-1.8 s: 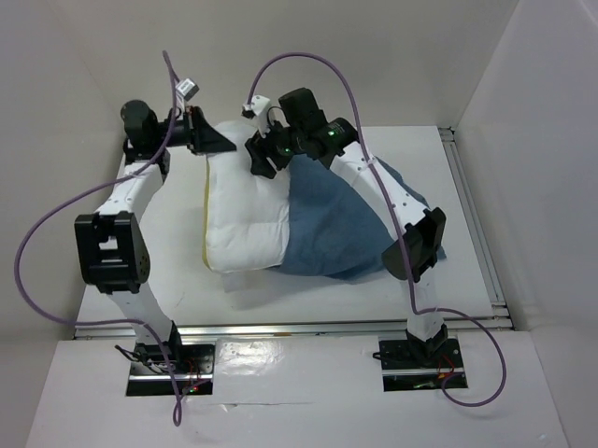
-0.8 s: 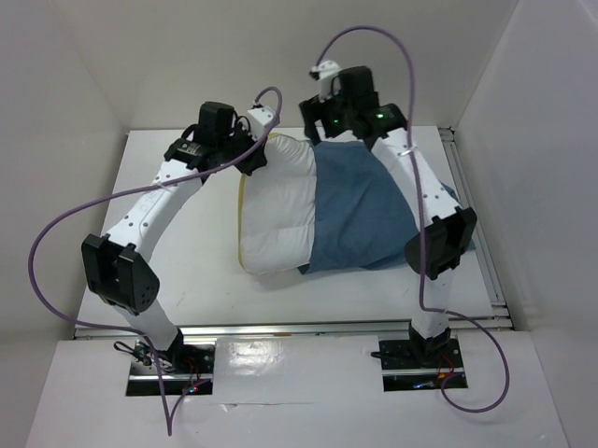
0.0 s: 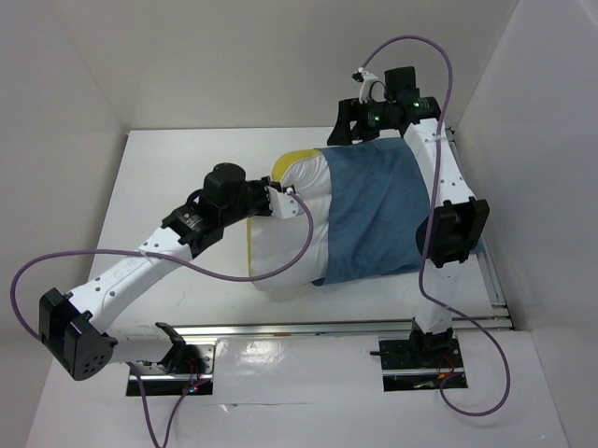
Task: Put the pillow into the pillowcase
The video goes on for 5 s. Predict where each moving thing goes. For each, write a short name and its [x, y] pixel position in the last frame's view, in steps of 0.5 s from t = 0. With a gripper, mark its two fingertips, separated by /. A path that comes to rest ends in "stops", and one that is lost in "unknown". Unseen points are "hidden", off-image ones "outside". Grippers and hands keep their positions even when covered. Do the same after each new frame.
white pillow with yellow band: [330, 214] [330, 220] [330, 225] [322, 208] [320, 199] [323, 193] [329, 186] [335, 185] [329, 191] [333, 175] [336, 162]
blue pillowcase: [387, 211] [388, 218] [389, 222] [381, 204] [370, 193] [366, 184] [369, 176] [378, 173] [369, 175] [369, 160] [369, 148]
robot's left gripper: [276, 185]/[276, 185] [276, 187]/[276, 187] [276, 192]/[276, 192] [274, 180]/[274, 180] [275, 181]/[275, 181] [278, 181]/[278, 181] [286, 176]/[286, 176] [290, 178]/[290, 178] [294, 180]/[294, 180] [300, 165]/[300, 165] [306, 133]/[306, 133]
robot's right gripper: [328, 143]/[346, 139] [312, 152]/[328, 146] [312, 168]/[312, 168] [306, 141]/[306, 141] [288, 143]/[288, 143] [286, 138]/[286, 138] [312, 123]/[312, 123] [328, 119]/[328, 119] [287, 136]/[287, 136] [279, 126]/[279, 126] [279, 124]/[279, 124]

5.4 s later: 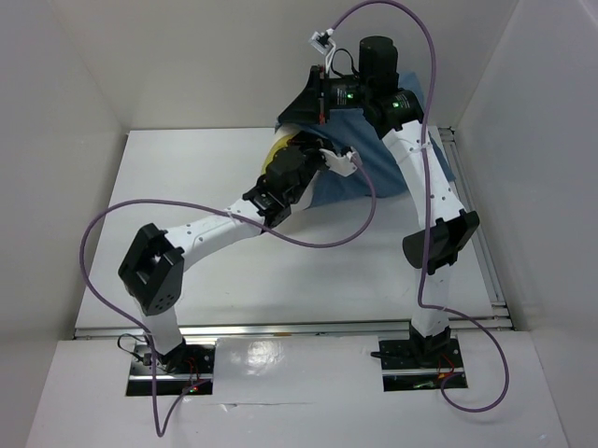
white pillow with yellow band: [336, 158] [344, 154] [344, 150] [343, 148] [356, 180] [348, 196] [330, 195] [319, 195] stops
blue pillowcase: [368, 146] [370, 140] [369, 137] [368, 135] [383, 167] [379, 185] [363, 187] [348, 186] [338, 184] stops
robot's left gripper: [314, 127]/[314, 127] [335, 121]/[335, 121] [338, 107]/[338, 107] [342, 103]/[343, 103] [325, 150]/[325, 150] [294, 179]/[294, 179] [226, 170]/[249, 183] [248, 206]/[259, 236] [251, 234]/[256, 267] [265, 242]/[265, 273] [271, 249]/[271, 249]
robot's right gripper: [277, 119]/[277, 119] [278, 116]/[278, 116] [277, 115]/[277, 115] [275, 114]/[275, 114] [260, 153]/[255, 142] [342, 92]/[347, 80] [350, 119]/[361, 111] [321, 185]/[335, 169] [325, 230]/[342, 214] [335, 227]/[355, 213] [337, 223]/[357, 210]

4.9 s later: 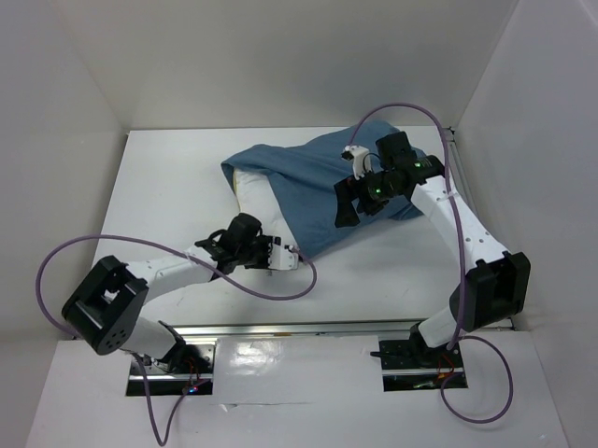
white pillow with yellow band: [316, 197] [323, 183] [334, 166] [334, 163] [336, 159] [336, 158] [336, 156] [336, 153] [336, 151] hidden hidden
blue pillowcase: [338, 184] [346, 174] [364, 163] [367, 161] [369, 159] [368, 156] [366, 155] [363, 155] [358, 151] [354, 159] [349, 163]
robot's left gripper: [270, 247]/[269, 258] [279, 223]/[279, 223] [291, 193]/[291, 193] [293, 181]/[293, 181] [291, 178]/[291, 178] [289, 174]/[289, 174] [284, 158]/[284, 158] [278, 162]/[278, 162] [283, 149]/[283, 149] [279, 148]/[279, 148] [295, 155]/[295, 155]
robot's right gripper: [337, 224]/[357, 211] [337, 222]/[355, 210] [335, 203]/[356, 194] [315, 194]/[338, 185] [326, 194]/[346, 185] [339, 182]/[339, 182] [317, 152]/[317, 152] [279, 162]/[279, 162] [258, 149]/[258, 149] [237, 169]/[237, 169] [226, 166]/[226, 166]

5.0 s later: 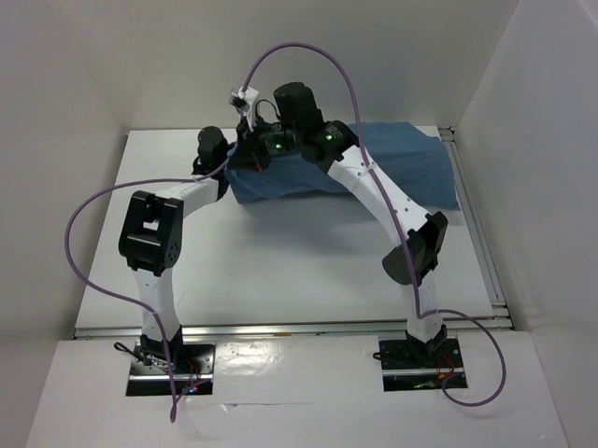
blue pillowcase: [349, 163] [345, 166] [342, 169] [340, 170] [332, 175] [283, 184] [276, 187] stops
robot's left gripper: [297, 156]/[297, 156] [307, 166]/[307, 166] [311, 170]/[311, 170] [313, 175]/[313, 175] [288, 185]/[291, 179] [223, 183]/[236, 165] [171, 180]/[196, 167] [134, 166]/[166, 160] [226, 172]/[248, 195] [248, 217]/[255, 248] [224, 221]/[234, 253]
robot's right gripper: [226, 166]/[226, 166] [219, 173]/[219, 173] [213, 178]/[213, 178] [210, 180]/[210, 180] [212, 196]/[212, 196] [215, 202]/[222, 182] [262, 171]/[275, 154] [309, 171]/[324, 158] [346, 173]/[359, 166] [362, 207]/[370, 198] [384, 230]/[395, 221]

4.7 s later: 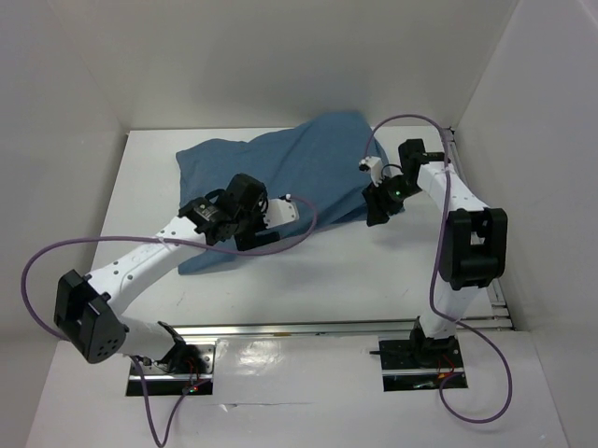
blue pillowcase: [278, 189] [278, 189] [278, 189] [278, 189] [278, 189] [278, 189] [278, 189] [279, 189] [281, 189] [282, 189] [291, 179]
robot's left gripper: [243, 205]/[253, 237] [211, 226]/[222, 257] [199, 222]/[215, 252] [190, 220]/[207, 250] [182, 247]/[197, 277] [189, 231]/[211, 253] [189, 256]/[208, 278] [194, 241]/[212, 265] [202, 258]/[215, 284] [206, 259]/[216, 279] [205, 249]/[205, 249]
robot's right gripper: [368, 224]/[376, 214] [393, 223]/[406, 216] [393, 210]/[407, 205] [392, 202]/[392, 202] [392, 203]/[392, 203] [394, 205]/[394, 205] [396, 206]/[396, 206] [397, 207]/[397, 207] [398, 211]/[398, 211] [398, 212]/[398, 212] [408, 213]/[408, 213]

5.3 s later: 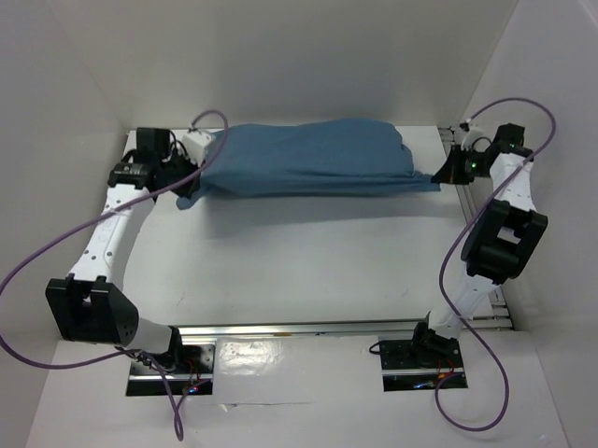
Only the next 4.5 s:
blue pillowcase: [305, 161] [314, 153] [311, 177] [305, 196] [310, 220] [310, 217] [306, 207] [300, 211] stops
robot's left gripper: [197, 185]/[197, 185] [175, 100]/[175, 100] [181, 148]/[181, 148] [156, 152]/[156, 152] [179, 160]/[179, 160] [202, 164]/[202, 164] [203, 142]/[203, 143] [169, 133]/[198, 137] [175, 150]/[203, 156] [189, 196]/[214, 200]
robot's right gripper: [434, 180]/[434, 180] [479, 85]/[479, 85] [487, 103]/[487, 103] [476, 129]/[476, 129] [474, 128]/[474, 128] [427, 136]/[427, 136] [417, 132]/[417, 132] [418, 128]/[429, 133] [409, 149]/[430, 148] [412, 191]/[434, 192]

